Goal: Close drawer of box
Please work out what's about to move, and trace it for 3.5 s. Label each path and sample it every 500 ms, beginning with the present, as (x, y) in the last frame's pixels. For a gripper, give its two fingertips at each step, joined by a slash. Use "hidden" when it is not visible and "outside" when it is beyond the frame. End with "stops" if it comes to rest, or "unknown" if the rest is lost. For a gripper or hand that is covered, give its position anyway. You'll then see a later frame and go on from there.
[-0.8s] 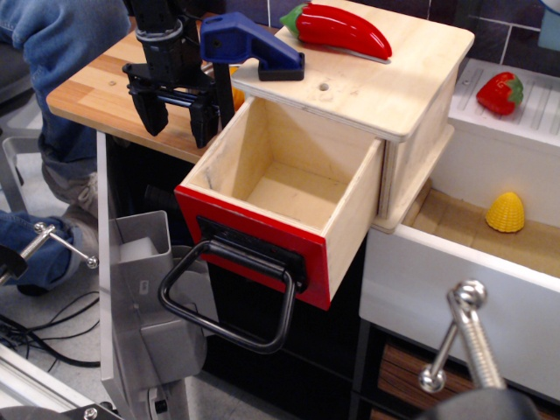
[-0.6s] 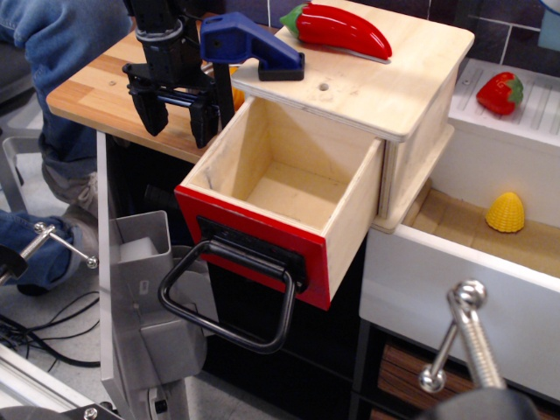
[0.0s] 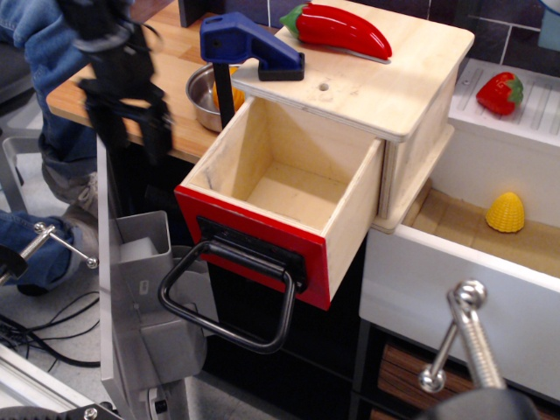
wooden drawer with red front: (280, 206) (280, 206) (280, 206) (279, 205) (278, 205) (278, 204) (305, 166) (333, 128)
black robot gripper: (116, 150)/(157, 164) (121, 154)/(164, 167) (126, 171)/(175, 186) (141, 196)/(194, 213) (162, 228)/(218, 245) (182, 259)/(242, 277) (225, 204)/(286, 220) (264, 143)/(326, 156)

